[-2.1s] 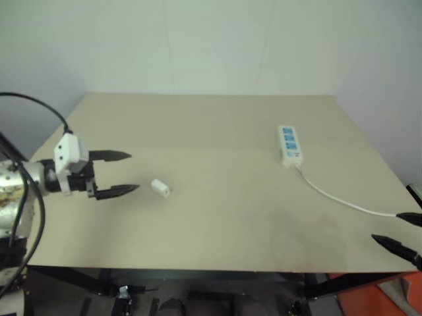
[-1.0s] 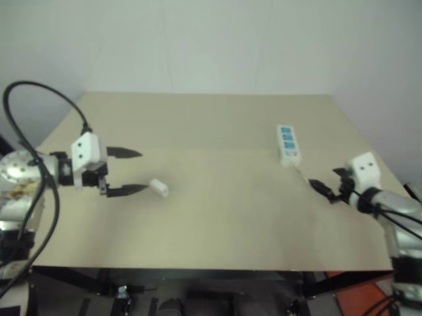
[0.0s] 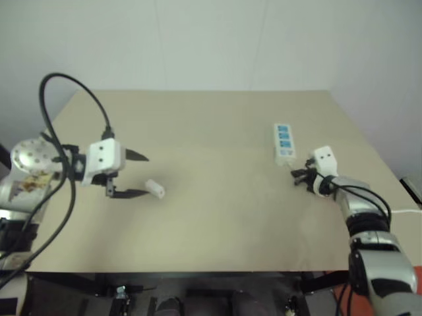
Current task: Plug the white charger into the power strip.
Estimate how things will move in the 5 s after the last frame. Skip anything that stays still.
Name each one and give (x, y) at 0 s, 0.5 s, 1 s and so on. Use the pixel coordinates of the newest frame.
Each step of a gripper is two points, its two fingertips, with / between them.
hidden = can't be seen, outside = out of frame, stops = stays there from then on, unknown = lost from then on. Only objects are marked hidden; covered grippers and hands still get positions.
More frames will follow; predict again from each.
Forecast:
white power strip with blue sockets: (284, 144) (275, 161) (269, 176) (269, 176) (269, 176) (267, 176) (266, 177) (266, 177) (269, 178) (271, 179) (264, 181)
white charger: (160, 188) (160, 188) (160, 188) (160, 188) (160, 188) (160, 188) (160, 188) (160, 188) (160, 188) (161, 188) (172, 185)
left gripper: (149, 160)/(150, 192) (153, 157)/(153, 189) (156, 159)/(156, 190) (154, 161)/(154, 192) (152, 161)/(153, 193) (164, 158)/(158, 187) (175, 154)/(164, 182) (171, 181)/(156, 202) (171, 182)/(154, 200) (172, 184)/(159, 199) (177, 184)/(171, 191)
right gripper: (298, 169)/(291, 172) (295, 182)/(281, 188) (294, 192)/(272, 200) (286, 185)/(263, 191) (283, 188)/(261, 192) (284, 187)/(262, 192) (285, 186)/(262, 192) (285, 186)/(263, 191) (288, 188)/(265, 192) (289, 189)/(267, 193) (283, 189)/(262, 195)

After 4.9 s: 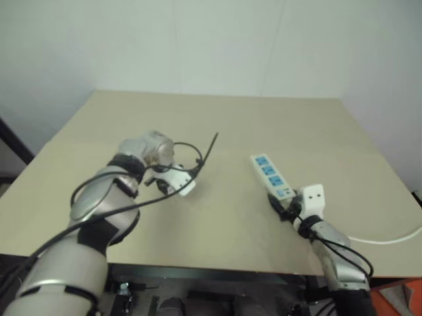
white power strip with blue sockets: (272, 179) (230, 188) (202, 203) (200, 210) stops
white charger: (168, 188) (185, 173) (195, 173) (198, 189) (209, 195) (211, 200) (212, 201) (212, 203) (210, 205) stops
left gripper: (173, 188)/(166, 195) (191, 167)/(191, 176) (200, 163)/(204, 174) (202, 178)/(207, 190) (213, 184)/(218, 195) (215, 189)/(219, 201) (217, 190)/(221, 201) (217, 193)/(220, 204) (216, 196)/(218, 208) (216, 197)/(218, 209) (212, 195)/(212, 217)
right gripper: (291, 190)/(268, 194) (253, 187)/(239, 202) (226, 192)/(221, 216) (224, 198)/(220, 223) stops

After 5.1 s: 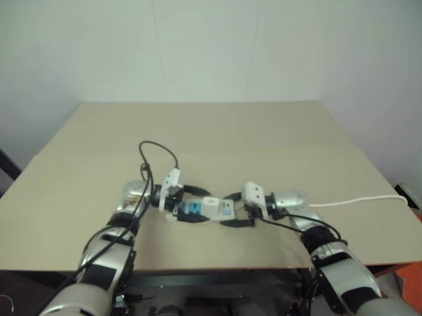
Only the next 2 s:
white power strip with blue sockets: (200, 210) (206, 205) (211, 201) stops
white charger: (210, 207) (217, 202) (222, 197) stops
left gripper: (211, 194)/(210, 219) (178, 190)/(175, 216) (135, 189)/(132, 218) (109, 192)/(110, 222) (115, 188)/(116, 218)
right gripper: (222, 198)/(220, 223) (242, 198)/(241, 224) (285, 200)/(284, 230) (329, 204)/(327, 236) (333, 205)/(330, 237)

